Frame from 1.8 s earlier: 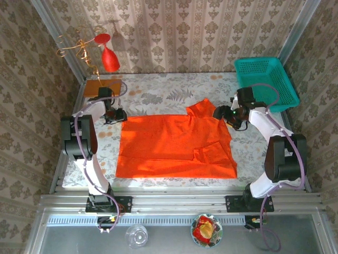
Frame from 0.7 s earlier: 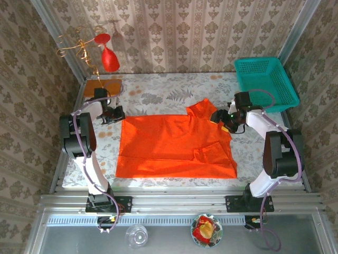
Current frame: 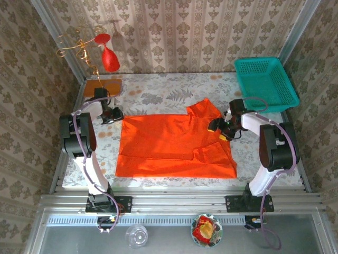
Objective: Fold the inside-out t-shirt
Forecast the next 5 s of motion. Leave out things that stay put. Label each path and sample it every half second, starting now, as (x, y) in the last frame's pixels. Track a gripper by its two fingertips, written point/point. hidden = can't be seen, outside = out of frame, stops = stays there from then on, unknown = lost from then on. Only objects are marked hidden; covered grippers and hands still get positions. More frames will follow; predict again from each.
orange t-shirt: (178, 144) (178, 144) (178, 144) (178, 144) (178, 144) (177, 143) (177, 143) (177, 143) (177, 143) (178, 140) (179, 134)
robot's left gripper: (118, 120)/(122, 118) (122, 113)/(127, 113) (121, 118)/(126, 117) (120, 118)/(125, 117) (121, 119)/(125, 119) (124, 119)/(124, 119) (124, 119)/(124, 119) (124, 119)/(124, 119) (126, 119)/(127, 119) (126, 117)/(126, 117) (125, 106)/(125, 106)
robot's right gripper: (210, 130)/(220, 137) (210, 129)/(220, 135) (210, 129)/(220, 136) (210, 129)/(220, 136) (210, 129)/(220, 136) (211, 122)/(220, 128) (212, 103)/(218, 104) (204, 98)/(209, 97) (202, 100)/(206, 100) (208, 99)/(208, 98) (217, 87)/(218, 87)

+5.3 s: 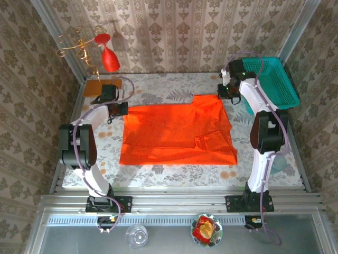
orange t-shirt: (179, 133) (179, 138) (180, 144) stops
robot's left gripper: (124, 110)/(124, 110) (124, 118)/(124, 118) (123, 132)/(124, 132) (116, 135)/(122, 133) (127, 130)/(133, 128) (130, 144)/(135, 143) (125, 147)/(130, 145) (122, 152)/(127, 147) (126, 148)/(126, 148) stops
robot's right gripper: (221, 96)/(221, 96) (228, 112)/(229, 112) (232, 137)/(232, 137) (230, 143)/(236, 145) (205, 134)/(211, 135) (184, 135)/(190, 135) (187, 144)/(190, 144) (190, 136)/(197, 136) (205, 143)/(216, 139) (195, 135)/(206, 133) (196, 148)/(206, 148)

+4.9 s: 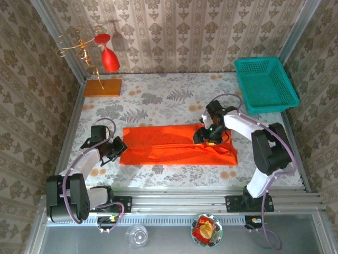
orange t-shirt: (180, 144) (180, 144) (180, 144) (180, 144) (180, 144) (179, 144) (178, 140) (177, 138) (178, 135) (179, 133) (179, 137)
robot's left gripper: (126, 148)/(126, 148) (126, 149)/(126, 148) (126, 148)/(126, 148) (125, 148)/(126, 148) (125, 148)/(126, 148) (125, 148)/(125, 148) (121, 120)/(122, 120) (123, 111)/(123, 111) (124, 108)/(124, 108) (122, 110)/(122, 110) (122, 115)/(122, 115)
robot's right gripper: (196, 144)/(206, 144) (200, 148)/(211, 150) (202, 149)/(212, 152) (214, 145)/(222, 149) (224, 151)/(229, 156) (225, 152)/(225, 153) (226, 118)/(226, 119) (224, 108)/(225, 108) (223, 97)/(223, 97) (221, 91)/(221, 91) (220, 111)/(221, 111)

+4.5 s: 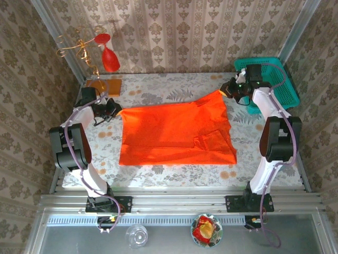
orange t-shirt: (179, 133) (179, 137) (178, 141) (178, 143) stops
robot's left gripper: (122, 110)/(122, 110) (122, 117)/(122, 116) (123, 134)/(123, 134) (121, 139)/(121, 139) (121, 144)/(121, 144) (119, 147)/(121, 145) (120, 144)/(123, 141) (136, 147)/(140, 145) stops
robot's right gripper: (220, 90)/(220, 90) (221, 113)/(221, 114) (222, 129)/(223, 129) (224, 135)/(224, 135) (224, 147)/(224, 148) (225, 148)/(226, 149) (222, 144)/(227, 146) (195, 153)/(202, 152) (197, 152)/(199, 151) (198, 151)/(198, 151) (194, 149)/(202, 149)

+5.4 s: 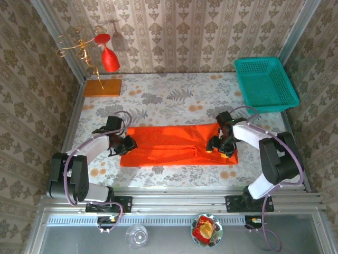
robot's left gripper: (132, 149)/(136, 147) (127, 148)/(128, 148) (129, 159)/(129, 159) (128, 158)/(128, 158) (128, 158)/(128, 158) (125, 145)/(126, 145) (126, 140)/(126, 140) (128, 142)/(128, 142) (127, 142)/(127, 142) (123, 143)/(123, 143) (123, 143)/(123, 143)
robot's right gripper: (209, 152)/(221, 155) (218, 136)/(230, 140) (224, 127)/(232, 130) (227, 125)/(227, 125) (227, 122)/(230, 123) (216, 127)/(221, 128) (197, 143)/(199, 143) (200, 148)/(202, 148) (196, 147)/(197, 147) (211, 134)/(215, 135) (223, 143)/(233, 143)

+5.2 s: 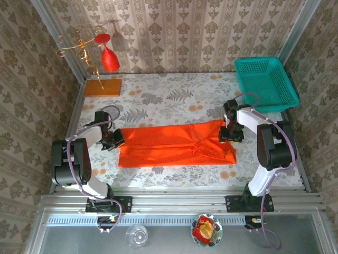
orange t-shirt: (178, 145) (178, 145) (178, 145) (195, 142) (191, 143) (180, 144) (172, 144) stops
robot's left gripper: (123, 143)/(123, 143) (123, 143)/(123, 143) (123, 143)/(123, 143) (125, 140)/(125, 140) (141, 146)/(141, 146) (142, 146)/(142, 146) (142, 146)/(142, 146) (142, 146)/(142, 146) (137, 143)/(138, 143) (142, 146)/(147, 144) (147, 161)/(154, 157)
robot's right gripper: (223, 142)/(233, 142) (222, 142)/(231, 142) (225, 142)/(226, 142) (244, 135)/(244, 135) (217, 137)/(217, 137) (179, 139)/(179, 139) (159, 140)/(160, 140) (157, 139)/(157, 139) (150, 135)/(159, 136) (177, 136)/(186, 138) (196, 152)/(205, 155)

